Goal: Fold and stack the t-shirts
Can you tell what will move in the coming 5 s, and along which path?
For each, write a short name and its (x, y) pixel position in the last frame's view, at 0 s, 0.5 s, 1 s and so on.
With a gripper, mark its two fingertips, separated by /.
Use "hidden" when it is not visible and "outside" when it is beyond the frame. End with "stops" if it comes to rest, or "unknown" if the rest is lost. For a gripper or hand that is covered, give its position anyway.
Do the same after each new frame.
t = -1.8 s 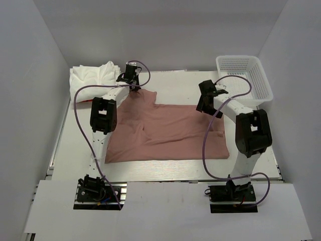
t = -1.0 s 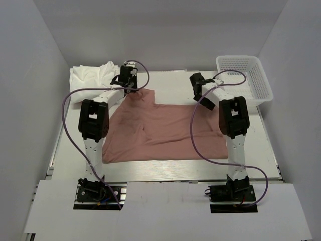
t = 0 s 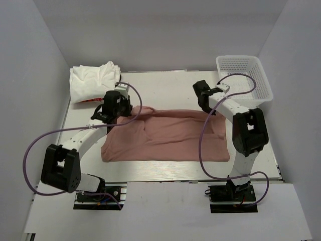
robot's left gripper: (131, 107)/(131, 107) (122, 134)/(123, 134) (113, 133)/(127, 125) (112, 124)/(125, 114) (108, 140)/(121, 130) (107, 140)/(121, 129) (107, 141)/(120, 130) (107, 142)/(121, 131) (117, 140)/(130, 130) (126, 135)/(138, 126) (144, 99)/(155, 92)
robot's right gripper: (214, 112)/(214, 112) (217, 129)/(218, 130) (202, 125)/(217, 130) (143, 129)/(153, 119) (132, 129)/(136, 123) (136, 131)/(137, 129) (146, 138)/(146, 136) (147, 151)/(156, 140) (166, 132)/(181, 129) (189, 131)/(204, 132) (170, 150)/(183, 147)

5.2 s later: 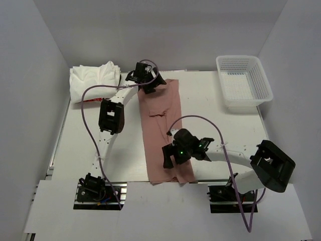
pink t-shirt with pixel-art print: (165, 132) (164, 128) (164, 126) (164, 126) (164, 126) (164, 126) (164, 126) (164, 123) (164, 112) (164, 108) (164, 106)
robot's left gripper: (155, 92)/(166, 85) (165, 87)/(174, 80) (154, 82)/(166, 76) (138, 128)/(151, 124) (134, 165)/(147, 160) (137, 174)/(148, 170) (148, 174)/(148, 174) (151, 164)/(151, 164) (154, 134)/(154, 134) (149, 117)/(149, 117) (143, 110)/(155, 104)
robot's right gripper: (164, 166)/(176, 160) (163, 170)/(174, 162) (171, 162)/(185, 159) (179, 170)/(194, 170) (179, 173)/(193, 175) (176, 173)/(190, 175) (183, 174)/(186, 174) (181, 165)/(181, 165) (181, 140)/(181, 140) (182, 117)/(182, 117) (178, 107)/(181, 108)

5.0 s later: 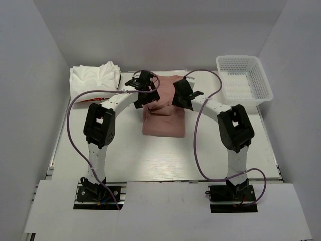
pink t-shirt with pixel-art print: (164, 106) (164, 106) (164, 106) (164, 105) (164, 105) (164, 105) (164, 111) (164, 116) (163, 110) (163, 109) (163, 105)
robot's left gripper: (143, 107)/(156, 101) (130, 124)/(145, 118) (119, 148)/(134, 141) (124, 144)/(138, 137) (138, 131)/(150, 126) (146, 129)/(146, 129) (145, 132)/(145, 132) (146, 135)/(146, 135) (148, 107)/(148, 107) (147, 93)/(147, 93) (144, 86)/(156, 80)
robot's right gripper: (175, 103)/(182, 104) (166, 114)/(180, 113) (145, 113)/(158, 110) (156, 98)/(169, 96) (182, 133)/(196, 134) (178, 134)/(191, 136) (178, 134)/(178, 134) (182, 138)/(182, 138) (181, 115)/(181, 115) (182, 98)/(182, 98) (175, 85)/(186, 90)

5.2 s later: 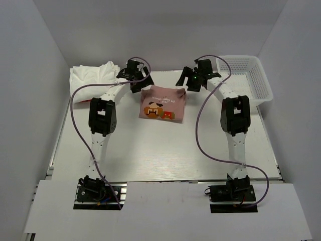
pink t-shirt with pixel-art print: (162, 104) (162, 105) (163, 124) (163, 143) (163, 146) (163, 146) (163, 143) (163, 143) (161, 142) stops
robot's left gripper: (142, 90)/(154, 84) (147, 89)/(159, 87) (147, 115)/(159, 113) (145, 145)/(158, 144) (144, 127)/(156, 126) (144, 127)/(150, 127) (148, 123)/(148, 123) (143, 123)/(143, 123) (138, 128)/(138, 128) (124, 123)/(139, 118) (143, 127)/(157, 123)
robot's right gripper: (176, 85)/(187, 89) (176, 88)/(188, 90) (165, 114)/(175, 116) (170, 149)/(181, 148) (176, 131)/(190, 131) (178, 131)/(191, 132) (182, 129)/(182, 129) (179, 125)/(179, 125) (174, 126)/(176, 125) (169, 119)/(182, 119) (163, 129)/(174, 128)

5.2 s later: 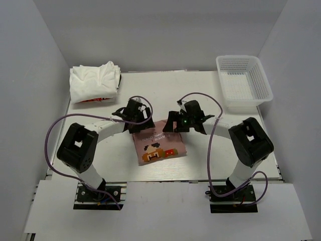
pink t-shirt with pixel-art print: (159, 142) (157, 141) (156, 141) (156, 141) (157, 141) (154, 133) (150, 122) (133, 101) (112, 80) (103, 69) (94, 75)
robot's left gripper: (140, 130)/(154, 126) (130, 123)/(145, 118) (130, 130)/(144, 124) (131, 128)/(145, 123) (126, 137)/(140, 130) (142, 143)/(149, 140) (141, 122)/(141, 122) (127, 93)/(127, 93) (107, 67)/(108, 67) (98, 58)/(99, 58) (80, 69)/(81, 69)
robot's right gripper: (164, 130)/(175, 130) (166, 122)/(177, 122) (153, 115)/(163, 116) (153, 112)/(163, 115) (170, 118)/(181, 119) (179, 126)/(191, 128) (183, 123)/(197, 125) (190, 122)/(205, 123) (191, 122)/(206, 123) (191, 122)/(206, 123) (188, 118)/(203, 119)

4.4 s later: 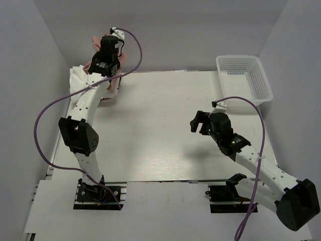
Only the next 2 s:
pink t-shirt with pixel-art print: (105, 68) (96, 74) (92, 77) stops
robot's left gripper: (100, 56)/(101, 57) (86, 68)/(86, 68) (71, 71)/(86, 71) (74, 71)/(90, 69) (96, 63)/(110, 60)
robot's right gripper: (191, 122)/(206, 123) (189, 117)/(204, 119) (184, 116)/(199, 117) stops

